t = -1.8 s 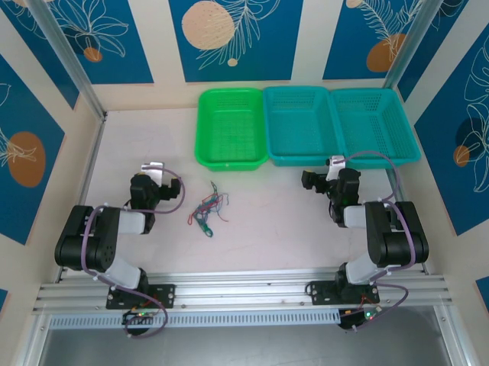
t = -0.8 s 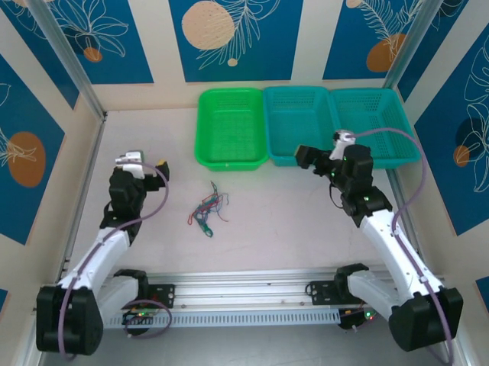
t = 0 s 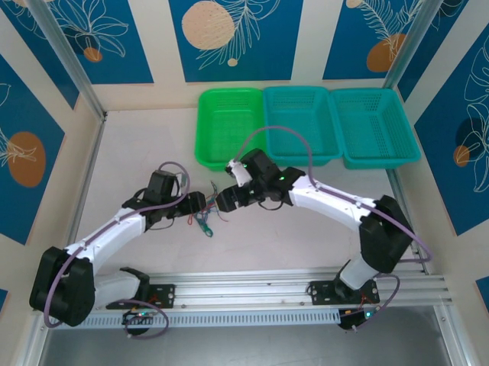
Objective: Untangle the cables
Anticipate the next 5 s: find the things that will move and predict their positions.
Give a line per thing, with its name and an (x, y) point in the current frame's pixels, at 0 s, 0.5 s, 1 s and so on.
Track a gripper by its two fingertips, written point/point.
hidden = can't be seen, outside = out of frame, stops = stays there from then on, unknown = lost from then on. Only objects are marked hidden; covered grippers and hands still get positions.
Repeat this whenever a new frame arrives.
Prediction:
red cable: (210, 207) (210, 207) (211, 201) (215, 192) (217, 196) (218, 202) (220, 199) (224, 190) (236, 178) (240, 184) (232, 219)
blue cable: (212, 207) (212, 207) (214, 197) (213, 193) (212, 197) (212, 201) (213, 201) (214, 203) (215, 204) (210, 201) (201, 200)
blue cable: (209, 209) (209, 209) (211, 202) (210, 199) (209, 202) (209, 206) (209, 208) (210, 208) (211, 207) (206, 204) (200, 203)
green cable bundle: (205, 217) (205, 217) (207, 206) (206, 204) (205, 208) (204, 212) (205, 213) (206, 213) (206, 210) (200, 207) (194, 204)
robot's left gripper: (188, 206)/(203, 202) (187, 211)/(203, 206) (196, 211)/(202, 208) (196, 207)/(196, 207) (186, 205)/(186, 205) (180, 199)/(194, 197) (214, 187)/(232, 202) (207, 190)/(216, 192) (203, 185)/(212, 185) (199, 190)/(200, 190) (204, 180)/(205, 181)
robot's right gripper: (219, 203)/(234, 197) (215, 225)/(227, 217) (229, 222)/(229, 222) (254, 190)/(254, 189) (296, 169)/(297, 169) (261, 180)/(262, 180) (244, 178)/(244, 178) (251, 168)/(251, 168) (303, 143)/(303, 143) (295, 162)/(295, 162) (275, 213)/(293, 213)

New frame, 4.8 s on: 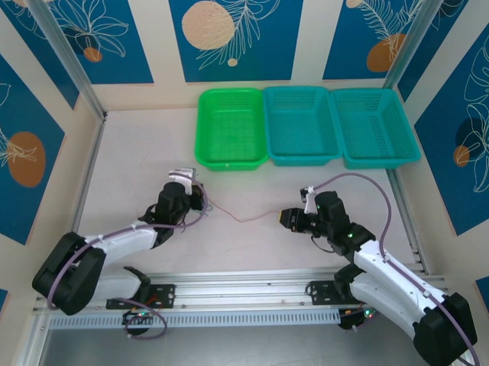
red cable: (233, 217) (231, 223) (236, 224) (242, 219) (248, 214) (246, 214) (231, 219) (232, 243) (243, 240) (255, 226) (273, 220)
red cable: hidden hidden hidden hidden hidden (245, 196) (239, 197) (225, 222) (221, 220) (217, 213) (202, 215)
blue cable: (201, 201) (202, 198) (202, 197) (214, 196) (228, 193) (234, 193) (228, 194) (218, 216) (220, 214) (221, 209) (207, 212)
blue cable: (199, 203) (201, 202) (202, 202) (214, 199) (230, 194) (237, 192) (231, 193) (219, 221) (216, 220) (215, 214) (200, 219)
green cable bundle: (193, 204) (196, 202) (196, 202) (212, 198) (231, 193) (240, 191) (236, 195) (221, 225) (218, 224) (214, 218) (200, 223)
robot's left gripper: (200, 184)/(200, 184) (209, 185)/(210, 186) (212, 188)/(213, 188) (205, 185)/(221, 193) (215, 194)/(233, 206) (210, 196)/(227, 210) (202, 191)/(206, 191) (201, 204)/(215, 197) (220, 214)/(226, 211) (206, 209)/(206, 209) (173, 213)/(173, 213)
robot's right gripper: (279, 214)/(284, 215) (251, 211)/(264, 198) (207, 217)/(212, 210) (218, 194)/(219, 194) (223, 186)/(224, 186) (226, 183)/(227, 183) (219, 191)/(219, 191) (225, 216)/(225, 216) (237, 226)/(237, 226) (266, 212)/(266, 212) (301, 199)/(301, 200)

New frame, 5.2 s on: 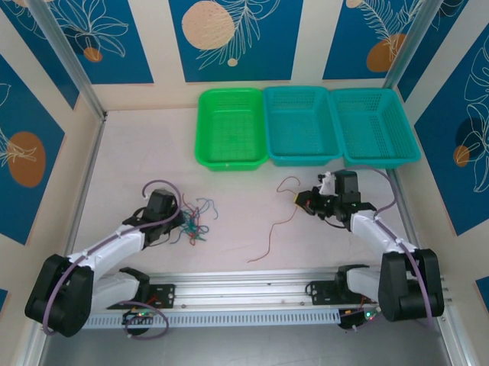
red cable: (281, 220) (264, 184) (247, 149) (236, 136) (230, 138) stops
red cable: (193, 219) (193, 219) (194, 219) (194, 219) (194, 219) (198, 219) (202, 218) (207, 218) (218, 210) stops
blue cable: (198, 216) (198, 216) (198, 216) (198, 216) (198, 216) (200, 214) (202, 212) (205, 210) (233, 209) (239, 213) (236, 218)
blue cable: (191, 223) (191, 223) (191, 223) (191, 223) (191, 223) (196, 221) (201, 218) (207, 214) (237, 212) (245, 216) (241, 221)
green cable bundle: (193, 227) (193, 228) (193, 228) (193, 228) (193, 228) (198, 225) (204, 222) (209, 219) (244, 217) (250, 222) (244, 226)
robot's left gripper: (176, 215)/(178, 214) (170, 197)/(192, 189) (186, 198)/(208, 195) (180, 207)/(204, 201) (168, 209)/(189, 202) (176, 200)/(188, 196) (188, 198)/(188, 198) (182, 196)/(182, 196) (163, 195)/(163, 195) (164, 193)/(164, 193) (166, 193)/(166, 193)
robot's right gripper: (294, 200)/(294, 200) (265, 137)/(265, 137) (236, 94)/(237, 94) (238, 116)/(246, 118) (254, 161)/(263, 158) (210, 224)/(219, 219) (194, 230)/(212, 217) (210, 210)/(213, 209) (255, 212)/(260, 212) (242, 223)/(259, 214) (210, 211)/(222, 198)

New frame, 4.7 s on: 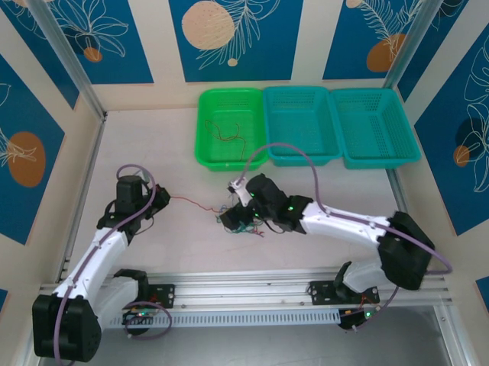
red cable: (222, 213) (219, 208) (228, 194) (234, 179) (230, 179) (217, 203) (213, 202) (193, 203) (179, 202) (165, 201) (171, 196)
blue cable: (236, 216) (235, 220) (258, 206) (254, 194) (259, 194) (249, 207) (247, 205) (237, 198) (233, 198) (230, 197) (248, 211)
blue cable: (241, 220) (241, 222) (264, 208) (260, 197) (266, 197) (256, 209) (253, 207) (248, 202) (272, 205) (295, 208) (285, 218)
green cable bundle: (245, 225) (244, 226) (267, 211) (264, 199) (270, 200) (261, 211) (259, 210) (254, 204) (276, 209) (298, 213) (289, 222)
robot's left gripper: (166, 193)/(166, 193) (159, 194)/(159, 194) (162, 195)/(162, 195) (183, 184)/(202, 189) (168, 174)/(193, 182) (207, 185)/(223, 194) (220, 200)/(220, 200) (192, 191)/(192, 191) (173, 186)/(174, 186) (155, 188)/(155, 188) (159, 184)/(159, 184)
robot's right gripper: (223, 215)/(240, 199) (219, 209)/(227, 203) (257, 201)/(258, 201) (253, 188)/(255, 187) (259, 189)/(261, 189) (249, 202)/(251, 202) (249, 201)/(250, 200) (247, 198)/(254, 196) (277, 206)/(280, 206) (296, 205)/(297, 206) (291, 207)/(298, 209)

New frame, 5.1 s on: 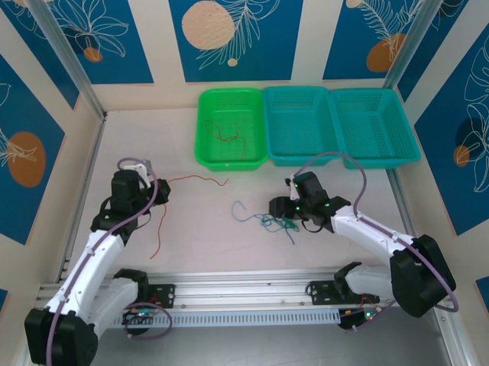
red cable: (175, 194) (201, 160) (211, 145) (217, 134) (222, 126) stops
blue cable: (254, 216) (253, 219) (253, 220) (253, 220) (253, 220) (253, 220) (253, 220) (254, 218) (238, 201) (229, 210) (234, 215)
blue cable: (279, 221) (278, 220) (280, 220) (281, 219) (283, 218) (285, 217) (284, 218) (284, 221) (282, 214) (282, 212) (281, 208)
robot's left gripper: (166, 184)/(166, 184) (194, 155)/(194, 155) (207, 89)/(207, 89) (211, 108)/(224, 103) (201, 101)/(218, 98) (224, 188)/(241, 188) (228, 213)/(233, 212) (230, 204)/(230, 204) (202, 187)/(202, 187) (179, 202)/(179, 202) (188, 202)/(205, 202)
robot's right gripper: (273, 207)/(287, 207) (256, 202)/(272, 198) (269, 202)/(285, 201) (272, 201)/(288, 201) (281, 197)/(296, 200) (286, 198)/(301, 204) (276, 204)/(292, 207) (252, 220)/(269, 211) (263, 211)/(277, 209) (285, 209)/(286, 209) (277, 205)/(278, 205)

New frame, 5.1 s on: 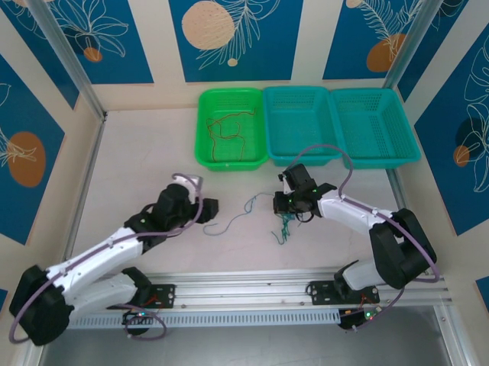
blue cable: (236, 216) (236, 216) (236, 216) (241, 200) (250, 173) (258, 146) (271, 140) (285, 138) (300, 136) stops
blue cable: (280, 207) (280, 206) (279, 206) (282, 208) (286, 210) (291, 213) (293, 213) (294, 212) (295, 210) (281, 207) (266, 208)
green cable bundle: (285, 225) (284, 224) (284, 224) (286, 224) (290, 225) (294, 226) (296, 225) (298, 224) (299, 223) (291, 222) (279, 223)
robot's left gripper: (200, 199)/(216, 202) (231, 207)/(246, 215) (222, 226)/(231, 231) (211, 219)/(211, 219) (197, 204)/(197, 204) (252, 141)/(252, 141) (292, 101)/(292, 101) (282, 109)/(303, 108) (263, 98)/(289, 114) (238, 164)/(257, 181) (237, 195)/(254, 209)
robot's right gripper: (276, 205)/(277, 204) (273, 203)/(274, 203) (272, 202)/(273, 202) (296, 199)/(296, 200) (309, 208)/(310, 209) (294, 207)/(295, 207) (296, 204)/(297, 204) (298, 204)/(299, 204) (299, 204)/(300, 204) (286, 200)/(287, 200) (267, 202)/(267, 202)

